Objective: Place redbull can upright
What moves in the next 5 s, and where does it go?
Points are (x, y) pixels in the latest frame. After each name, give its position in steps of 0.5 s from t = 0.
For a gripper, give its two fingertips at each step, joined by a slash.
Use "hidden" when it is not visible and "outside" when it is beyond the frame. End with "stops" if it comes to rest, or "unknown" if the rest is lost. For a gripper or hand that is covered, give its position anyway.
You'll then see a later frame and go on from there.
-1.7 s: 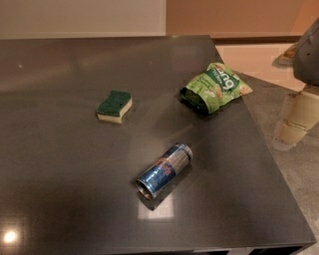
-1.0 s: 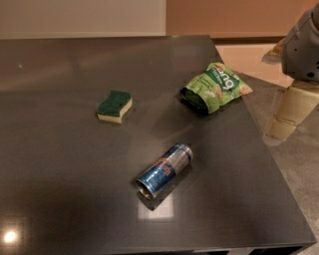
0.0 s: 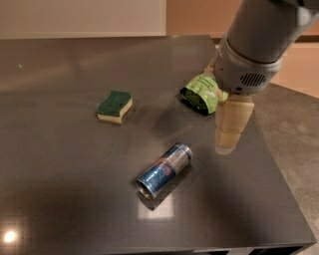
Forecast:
blue and silver Red Bull can: (164, 171) (164, 171) (164, 171) (164, 171) (164, 171) (164, 171) (164, 171) (165, 171) (165, 172) (163, 170) (156, 164)
robot gripper with beige fingers: (223, 151)/(205, 73) (209, 165)/(181, 90) (203, 177)/(164, 106) (200, 188)/(150, 121) (198, 197)/(137, 134) (196, 204)/(129, 145) (190, 207)/(127, 157) (180, 205)/(131, 169) (164, 197)/(139, 179) (161, 194)/(135, 174) (154, 189)/(127, 165)

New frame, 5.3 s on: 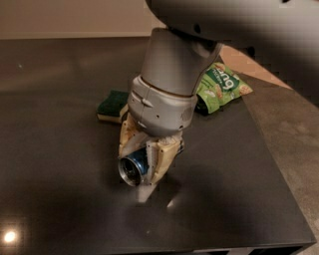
blue and silver Red Bull can: (151, 159) (140, 151) (128, 144) (126, 142) (127, 138) (129, 133) (132, 130) (136, 130) (141, 130) (144, 131) (146, 133)
robot gripper with beige fingers: (148, 184)/(120, 159) (137, 172)/(111, 144) (124, 161)/(101, 129) (120, 159)/(101, 125) (118, 153)/(103, 120) (120, 146)/(108, 115) (124, 139)/(116, 111) (129, 138)/(121, 110) (134, 136)/(127, 109) (138, 135)/(132, 109) (140, 137)/(135, 111)

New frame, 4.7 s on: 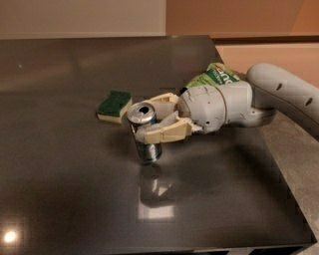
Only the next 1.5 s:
blue and silver Red Bull can: (145, 131) (147, 134) (148, 135) (150, 137)
robot gripper with beige fingers: (139, 136)/(133, 110) (141, 138)/(137, 111) (143, 138)/(139, 113) (151, 152)/(136, 105)

